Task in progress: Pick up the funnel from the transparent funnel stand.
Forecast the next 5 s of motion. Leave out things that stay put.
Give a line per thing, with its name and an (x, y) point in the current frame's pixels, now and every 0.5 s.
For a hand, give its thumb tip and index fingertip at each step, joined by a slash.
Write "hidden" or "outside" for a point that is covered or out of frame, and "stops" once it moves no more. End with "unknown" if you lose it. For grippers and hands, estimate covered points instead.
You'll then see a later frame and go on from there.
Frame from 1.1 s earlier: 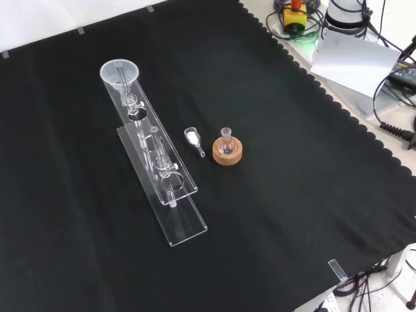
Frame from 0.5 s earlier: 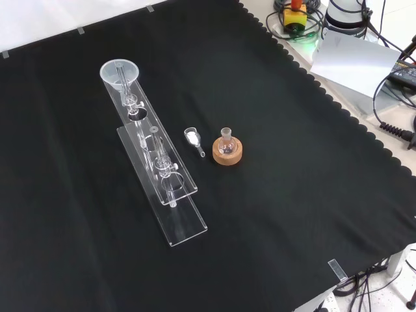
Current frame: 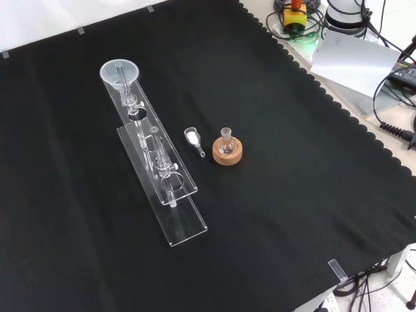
white five-fingered robot hand: outside outside outside (142, 31)/(89, 18) (142, 53)/(85, 46) (146, 66)/(86, 61) (149, 73)/(88, 67) (150, 78)/(89, 74) (149, 82)/(89, 80) (146, 84)/(89, 83) (143, 85)/(90, 86)

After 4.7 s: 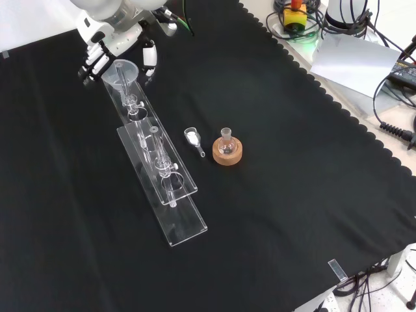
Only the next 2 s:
translucent plastic funnel: (120, 77) (120, 77) (120, 65) (120, 52) (120, 40)
white five-fingered robot hand: (144, 84)/(89, 84) (142, 85)/(91, 87) (140, 75)/(92, 76) (139, 63)/(92, 61) (138, 53)/(92, 49)

